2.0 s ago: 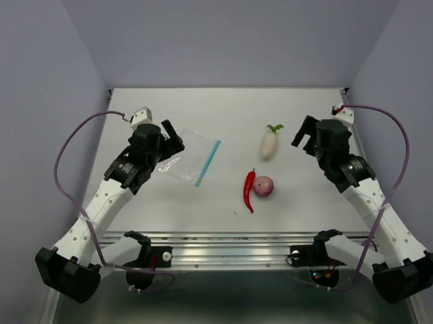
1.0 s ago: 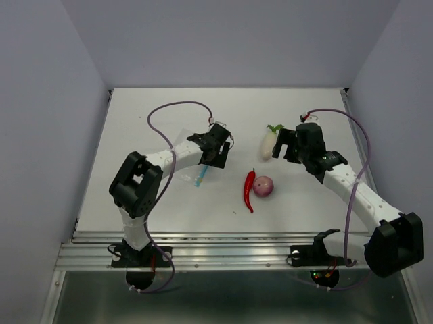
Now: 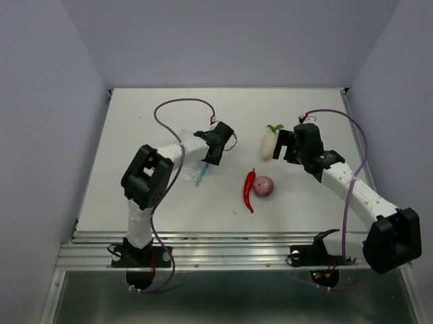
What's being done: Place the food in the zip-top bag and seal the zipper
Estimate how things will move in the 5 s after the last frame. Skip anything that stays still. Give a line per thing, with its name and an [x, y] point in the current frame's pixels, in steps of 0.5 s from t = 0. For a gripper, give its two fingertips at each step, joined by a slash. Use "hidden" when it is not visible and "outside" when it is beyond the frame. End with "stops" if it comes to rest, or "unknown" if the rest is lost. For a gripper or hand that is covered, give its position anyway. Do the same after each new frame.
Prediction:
clear zip-top bag with blue zipper: [189, 157] [188, 156] [185, 154] [182, 153] [185, 151] [194, 149] [205, 151] [206, 152] [209, 152] [213, 153] [219, 154]
robot's left gripper: [194, 155]/[210, 160] [194, 156]/[208, 161] [196, 157]/[204, 160] [198, 158]/[200, 159] [198, 157]/[198, 157] [207, 142]/[207, 142] [218, 146]/[218, 146] [219, 147]/[219, 147] [217, 147]/[217, 147] [217, 146]/[225, 145] [219, 150]/[229, 149]
robot's right gripper: [275, 151]/[297, 155] [275, 151]/[298, 155] [276, 151]/[298, 154] [276, 151]/[299, 154] [275, 151]/[298, 154] [254, 146]/[272, 148] [223, 147]/[240, 149] [221, 141]/[237, 145] [227, 144]/[227, 144] stops

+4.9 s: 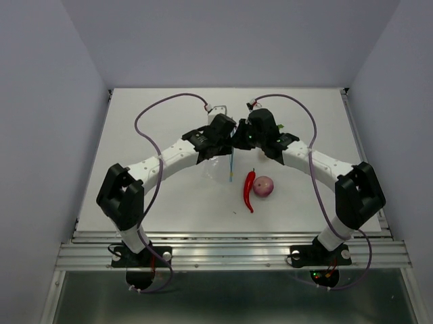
clear zip-top bag with blue zipper: [219, 154] [219, 154] [219, 155] [219, 155] [224, 156] [226, 153] [228, 148] [229, 150] [227, 151] [224, 151] [223, 153]
robot's left gripper: [220, 148]/[229, 148] [220, 146]/[232, 145] [222, 153]/[233, 152] [220, 152]/[228, 152] [215, 148]/[215, 148] [209, 142]/[209, 142] [209, 137]/[209, 137] [209, 145]/[209, 145] [212, 139]/[212, 139] [215, 145]/[215, 145] [216, 146]/[216, 146]
robot's right gripper: [227, 143]/[227, 143] [229, 145]/[229, 145] [229, 144]/[229, 144] [228, 146]/[228, 146] [241, 148]/[241, 148] [250, 138]/[250, 138] [254, 134]/[254, 134] [256, 137]/[256, 137] [250, 137]/[254, 137] [238, 139]/[258, 137] [259, 169]/[281, 173]

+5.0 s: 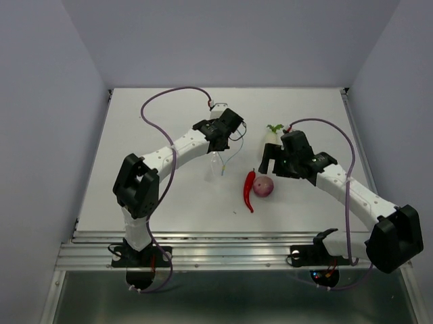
purple onion: [263, 186] [263, 186] [264, 184] [257, 152] [242, 136] [235, 146] [229, 150] [226, 149] [225, 149] [227, 151] [228, 152]
robot's right gripper: [259, 170]/[281, 173] [256, 183]/[276, 187] [259, 185]/[271, 188] [252, 157]/[264, 159] [234, 135]/[244, 137] [230, 147]/[241, 148] [223, 150]/[237, 150] [224, 149]/[242, 148] [233, 139]/[251, 140] [247, 142]/[247, 142] [252, 136]/[252, 136]

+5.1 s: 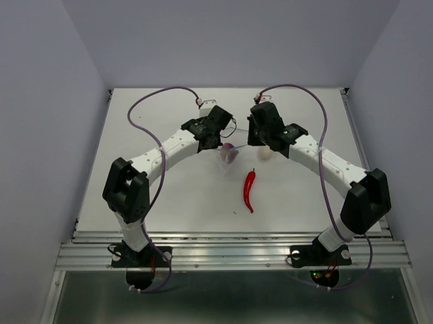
clear zip-top bag with blue zipper: [229, 147] [225, 148] [226, 146] [227, 146] [227, 147] [228, 147] [228, 149] [227, 153] [227, 152] [223, 153] [223, 153]
purple onion: [228, 153] [223, 152] [223, 152] [224, 151] [225, 151] [226, 152] [226, 153] [225, 155] [225, 156] [218, 159] [218, 161]
white radish with green leaves: [270, 143] [270, 143] [270, 143] [270, 143] [267, 139] [247, 121] [234, 120] [235, 137] [235, 140] [232, 142] [230, 144]
robot's left gripper: [210, 143]/[210, 143] [211, 145]/[211, 145] [212, 144]/[212, 144] [213, 143]/[213, 143] [214, 142]/[214, 142] [216, 143]/[216, 143] [218, 143]/[218, 143] stops
robot's right gripper: [249, 137]/[251, 137] [227, 135]/[248, 133] [264, 121]/[285, 127] [262, 138]/[281, 145] [264, 139]/[276, 142] [253, 106]/[264, 106] [226, 116]/[237, 114] [229, 137]/[240, 135] [229, 141]/[240, 138] [227, 143]/[241, 139] [228, 133]/[245, 129]

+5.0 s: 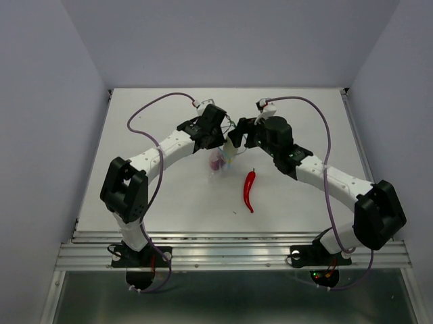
clear zip-top bag with blue zipper: [223, 153] [224, 153] [221, 154] [212, 153] [221, 155] [222, 155] [221, 155] [220, 155] [218, 157] [214, 160] [207, 158]
purple onion: [218, 161] [219, 161] [213, 163] [200, 158] [214, 163] [215, 163] [216, 164] [214, 166] [211, 167] [206, 169] [199, 165]
white radish with green leaves: [230, 144] [231, 144] [228, 148] [218, 153] [228, 151] [229, 151] [229, 151] [228, 151] [225, 153] [219, 165] [214, 163]
robot's left gripper: [220, 142]/[220, 142] [221, 142]/[221, 142] [222, 142]/[222, 142] [222, 141]/[222, 141] [223, 140]/[223, 140] [225, 141]/[225, 141] [225, 141]/[225, 141] [224, 143]/[224, 143] [219, 143]/[219, 143] [213, 141]/[213, 141] [203, 138]/[203, 138]
robot's right gripper: [228, 133]/[245, 129] [234, 129]/[237, 129] [234, 137]/[234, 137] [225, 146]/[225, 146] [230, 136]/[241, 135] [231, 140]/[244, 140] [228, 136]/[237, 136] [224, 137]/[238, 137] [222, 141]/[232, 140] [214, 157]/[222, 153] [211, 153]/[221, 151]

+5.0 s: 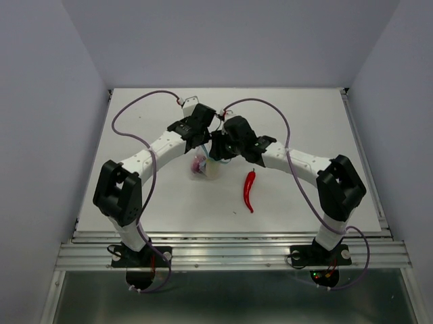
clear zip-top bag with blue zipper: [207, 158] [208, 156] [223, 157] [224, 156] [224, 156] [224, 156] [225, 156] [225, 155] [227, 156] [231, 157] [233, 157]
purple onion: [200, 165] [200, 162] [218, 165] [214, 166] [214, 166] [215, 167] [216, 167] [217, 166] [219, 166] [223, 168] [226, 169]
white radish with green leaves: [214, 163] [216, 159] [232, 159] [232, 157] [233, 157] [233, 157] [233, 156] [231, 153] [231, 152] [235, 152] [237, 151]
robot's left gripper: [203, 138]/[203, 138] [201, 137]/[201, 137] [214, 141]/[214, 141] [217, 144]/[217, 144] [218, 144]/[218, 144] [218, 144]/[218, 144] [219, 144]/[219, 144] [219, 144]/[219, 144] [221, 144]/[221, 144] [222, 146]/[222, 146] [216, 148]/[237, 146]
robot's right gripper: [211, 153]/[221, 151] [208, 155]/[227, 152] [223, 149]/[244, 147] [237, 144]/[258, 145] [246, 143]/[268, 143] [248, 152]/[270, 154] [246, 153]/[267, 155] [245, 139]/[267, 142] [238, 147]/[260, 149] [247, 146]/[247, 146] [247, 147]/[247, 147]

